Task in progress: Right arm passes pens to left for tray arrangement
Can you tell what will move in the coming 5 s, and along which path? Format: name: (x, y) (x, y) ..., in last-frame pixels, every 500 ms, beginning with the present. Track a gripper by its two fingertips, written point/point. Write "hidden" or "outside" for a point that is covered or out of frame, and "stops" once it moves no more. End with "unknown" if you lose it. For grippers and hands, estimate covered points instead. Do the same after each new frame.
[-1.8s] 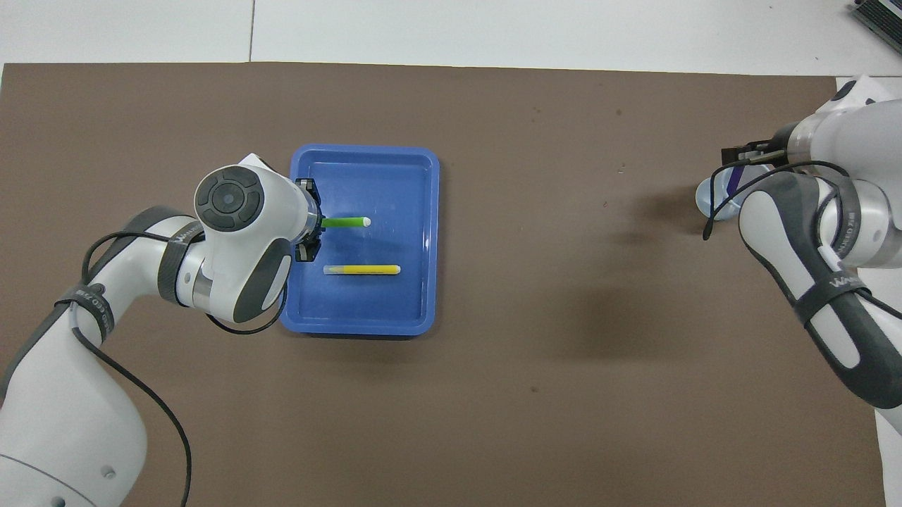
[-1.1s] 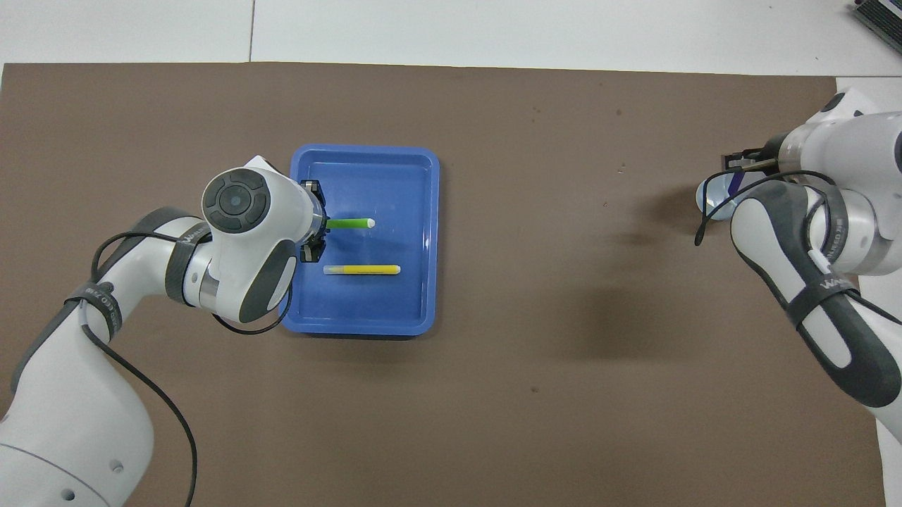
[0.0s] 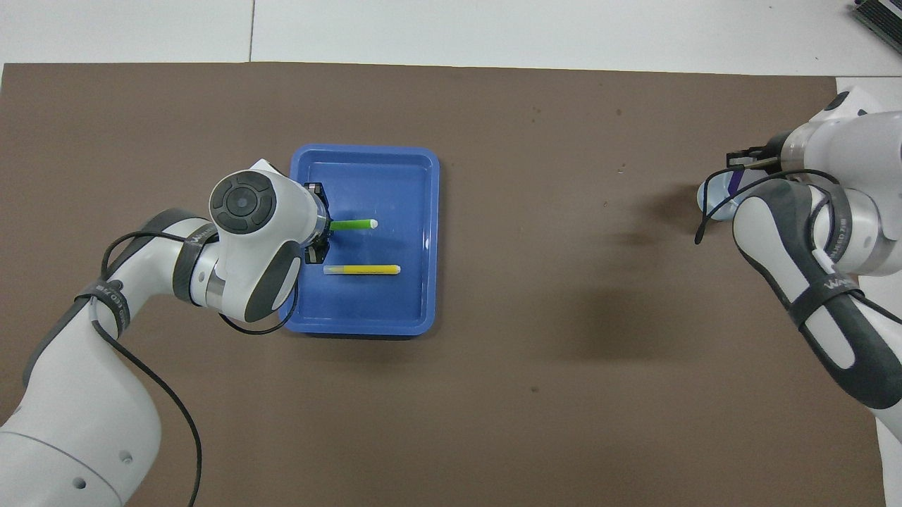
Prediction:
green pen: (340, 225) (341, 229) (349, 230) (359, 231) (361, 231) (361, 231) (361, 231) (361, 231) (361, 231) hidden hidden
purple pen: (734, 183) (741, 179) (769, 179) (733, 194) (633, 215) (552, 210) (487, 206) (465, 212) (459, 214) stops
robot's left gripper: (328, 222)/(328, 231) (328, 226)/(328, 235) (332, 228)/(332, 239) (329, 211)/(331, 255) (328, 208)/(330, 253) (324, 194)/(327, 244) (344, 188)/(350, 244) (376, 204)/(386, 265) (385, 201)/(397, 269) (407, 204)/(424, 271) (409, 204)/(426, 266)
robot's right gripper: (744, 157)/(734, 158) (752, 152)/(742, 153) (791, 140)/(780, 142) (766, 163)/(755, 160) (664, 191)/(656, 183) (583, 200)/(579, 188) (530, 208)/(528, 195) (511, 216)/(510, 203) stops

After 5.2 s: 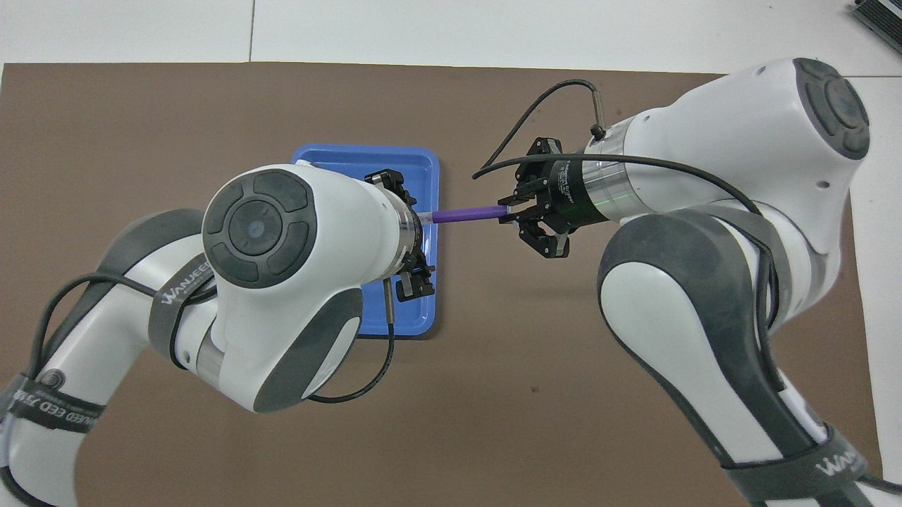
purple pen: (457, 215) (457, 216) (457, 218) (457, 221) (458, 222) (459, 220) (455, 225) (427, 221) (381, 219) (357, 214) (354, 200)
robot's left gripper: (409, 205)/(427, 266) (413, 206)/(428, 256) (416, 214)/(425, 243) (417, 222)/(421, 235) (417, 222)/(421, 236) (419, 224)/(422, 236) (415, 228)/(418, 240) (385, 222)/(387, 234) (342, 216)/(342, 227) (319, 206)/(319, 217) (322, 189)/(322, 198)
robot's right gripper: (505, 219)/(504, 206) (505, 219)/(504, 206) (505, 221)/(504, 209) (504, 223)/(504, 210) (504, 223)/(504, 210) (510, 242)/(505, 183) (523, 244)/(510, 175) (569, 247)/(529, 192) (670, 244)/(611, 215) (773, 238)/(702, 225) (828, 240)/(747, 229)

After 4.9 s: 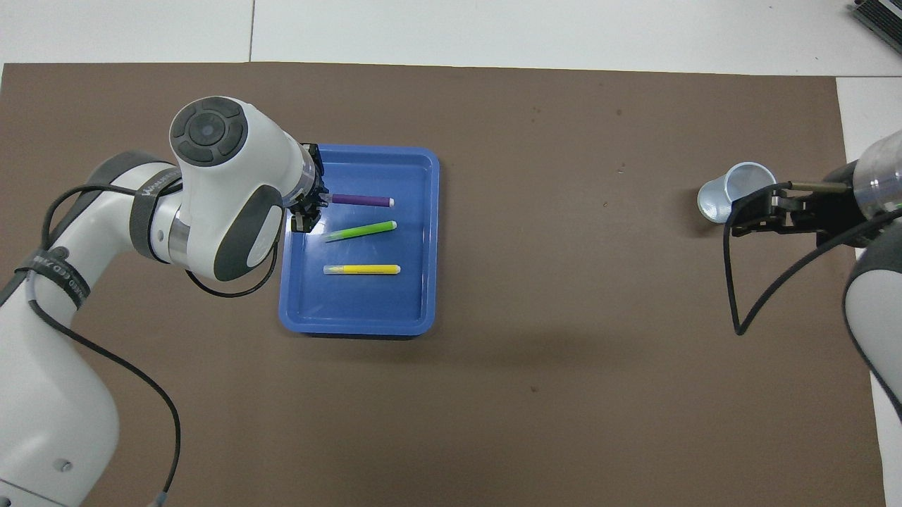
robot's left gripper: (323, 192)/(322, 202) (325, 193)/(324, 202) (330, 189)/(329, 198) (335, 195)/(335, 204) (334, 200)/(334, 209) (334, 204)/(334, 213) (333, 204)/(333, 212) (330, 186)/(328, 230) (328, 183)/(326, 230) (321, 170)/(319, 219) (288, 153)/(287, 207)

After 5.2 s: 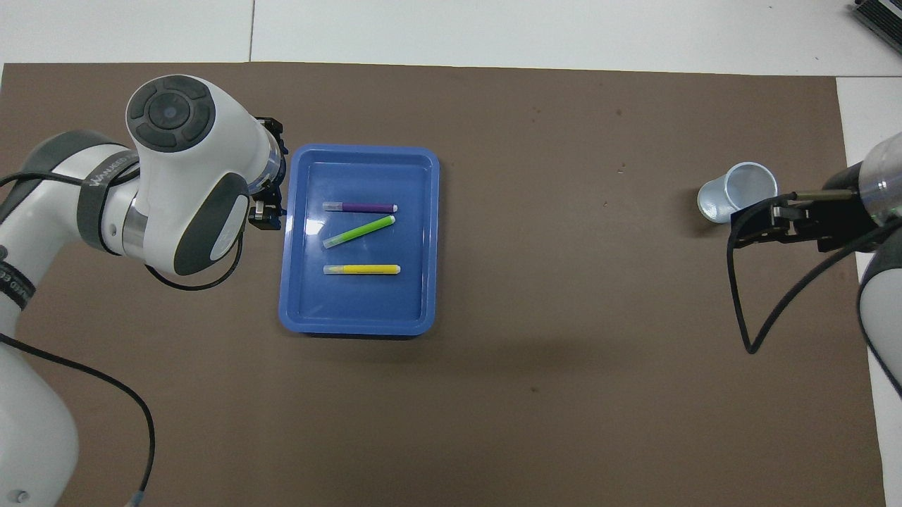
robot's left gripper: (281, 155)/(281, 210) (294, 177)/(301, 230) (330, 196)/(342, 241) (336, 210)/(344, 235) (338, 213)/(346, 239) (340, 216)/(347, 241) (341, 218)/(348, 243) (341, 221)/(347, 245) stops

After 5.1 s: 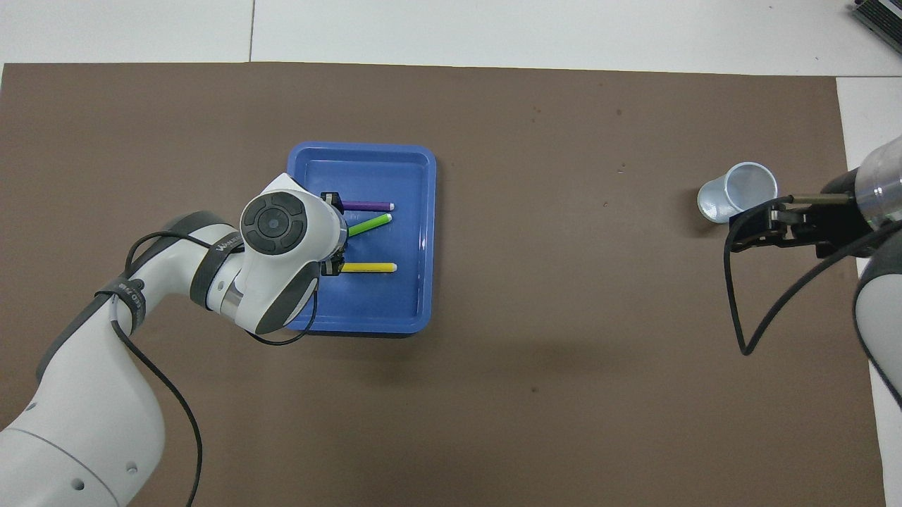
robot's left gripper: (342, 226)/(342, 244) (340, 230)/(340, 247) (339, 234)/(338, 247) (337, 222)/(335, 256) (333, 217)/(329, 265) (323, 203)/(320, 252) (283, 173)/(279, 230) (220, 163)/(200, 224) (121, 191)/(68, 248) (62, 235)/outside (46, 246)/outside

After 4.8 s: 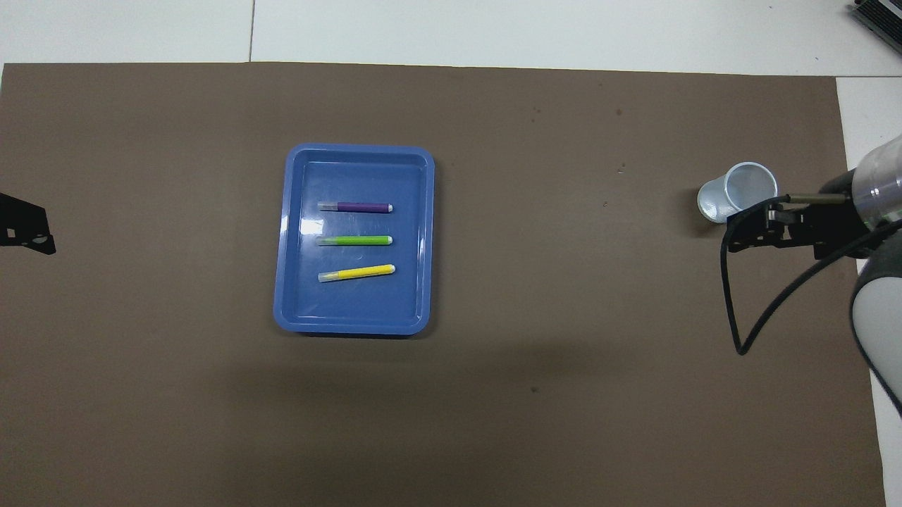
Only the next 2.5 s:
robot's left gripper: (45, 246)/outside (48, 245)/outside (60, 242)/outside (58, 241)/outside (64, 237)/outside (66, 238)/outside

